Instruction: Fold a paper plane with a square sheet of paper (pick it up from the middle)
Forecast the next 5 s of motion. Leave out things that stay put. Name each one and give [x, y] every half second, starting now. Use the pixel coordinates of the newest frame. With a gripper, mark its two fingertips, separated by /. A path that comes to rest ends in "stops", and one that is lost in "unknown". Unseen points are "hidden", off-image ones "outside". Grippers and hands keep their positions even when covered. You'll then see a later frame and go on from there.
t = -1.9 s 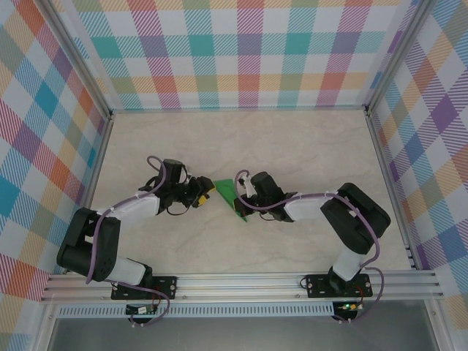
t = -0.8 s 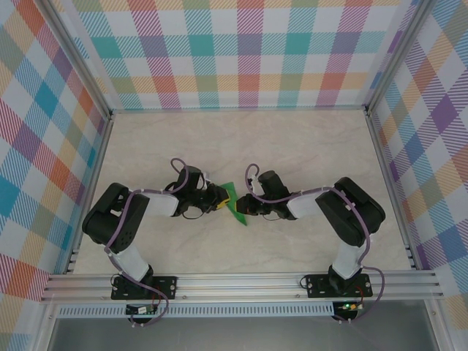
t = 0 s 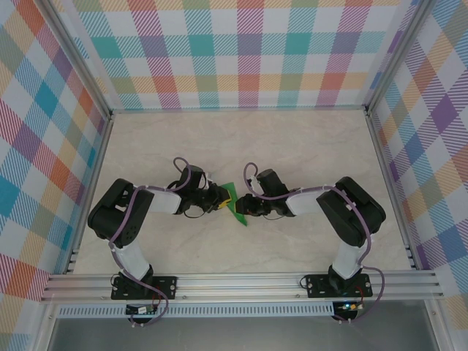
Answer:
robot's right gripper: [235, 209]/[239, 210] [238, 212]/[241, 213] [238, 214]/[240, 215] [238, 215]/[241, 215] [239, 217]/[241, 218] [239, 218]/[241, 219] [239, 219]/[241, 219] [240, 221]/[242, 221] stops

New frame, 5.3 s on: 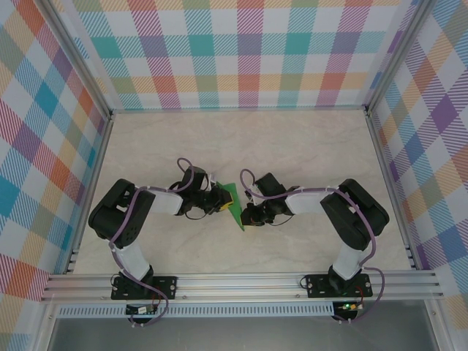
robot's right gripper: [241, 224]/[242, 224] [241, 224]/[243, 224] [242, 225]/[244, 225] [243, 225]/[246, 225] [240, 215]/[246, 215] [236, 214]/[240, 215] [234, 215]/[238, 216] [233, 214]/[235, 215] [232, 215]/[232, 215] [233, 215]/[233, 215] [235, 217]/[238, 217]

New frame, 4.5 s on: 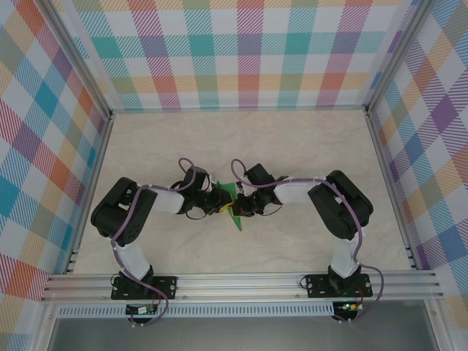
green paper plane: [231, 200] [231, 200] [231, 200] [231, 200] [231, 200] [233, 203] [238, 208] stops
robot's right gripper: [233, 215]/[233, 215] [235, 217]/[238, 217] [239, 220]/[241, 220] [239, 218]/[239, 218] [233, 219]/[233, 219] [234, 222]/[234, 222] [243, 234]/[244, 234] [236, 219]/[236, 219] stops

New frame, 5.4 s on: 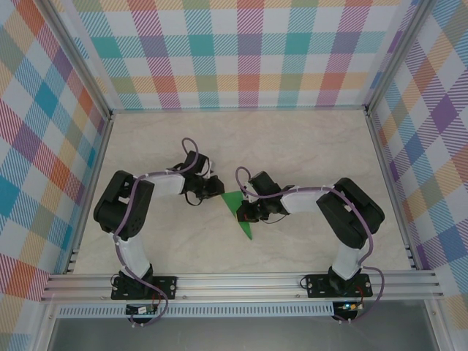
green paper plane: [238, 208] [235, 205] [231, 200] stops
robot's left gripper: [221, 192]/[223, 191] [212, 182]/[215, 181] [227, 199]/[228, 199] [228, 198]/[228, 198] [227, 198]/[227, 198] [228, 197]/[228, 197] [228, 196]/[228, 196] [228, 196]/[228, 196] [222, 193]/[231, 188] [220, 194]/[237, 190] [223, 199]/[223, 198]
robot's right gripper: [239, 219]/[239, 219] [231, 214]/[231, 214] [230, 211]/[230, 211] [235, 215]/[235, 215] [236, 220]/[236, 220] [237, 222]/[237, 222] [234, 218]/[234, 218] [244, 229]/[244, 229] [250, 196]/[265, 199] [259, 192]/[281, 201] [261, 196]/[283, 205]

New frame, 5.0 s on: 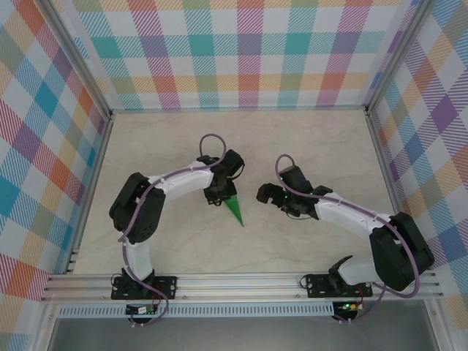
green paper plane: [230, 199] [241, 193] [249, 198] [244, 199] [244, 200] [243, 200] [242, 200] [244, 200] [247, 200] [247, 197] [246, 185]
robot's left gripper: [223, 199]/[223, 198] [240, 178]/[240, 178] [239, 196]/[239, 196] [233, 202]/[233, 202] [233, 202]/[233, 202] [233, 202]/[233, 202] [224, 198]/[230, 194] [197, 196]/[213, 185] [188, 199]/[209, 186] [187, 200]/[208, 187] [185, 201]/[206, 189]
robot's right gripper: [261, 196]/[283, 205] [268, 184]/[289, 195] [264, 191]/[278, 196] [243, 198]/[258, 200] [240, 206]/[253, 207] [237, 210]/[247, 209] [238, 207]/[247, 206] [243, 208]/[248, 208] [246, 206]/[250, 206] [249, 206]/[250, 206] [240, 180]/[242, 180]

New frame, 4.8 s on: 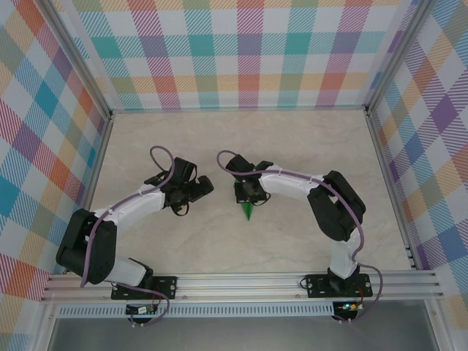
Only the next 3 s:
green paper plane: [246, 192] [246, 175] [245, 168] stops
robot's left gripper: [186, 201]/[207, 188] [182, 203]/[204, 191] [177, 198]/[201, 187] [169, 187]/[193, 176] [137, 167]/[163, 154] [126, 186]/[152, 177] [140, 175]/[165, 170]
robot's right gripper: [246, 198]/[247, 198] [242, 174]/[244, 174] [242, 175]/[246, 175] [239, 177]/[248, 177] [260, 142]/[289, 144] [324, 168]/[351, 174] [316, 171]/[341, 174]

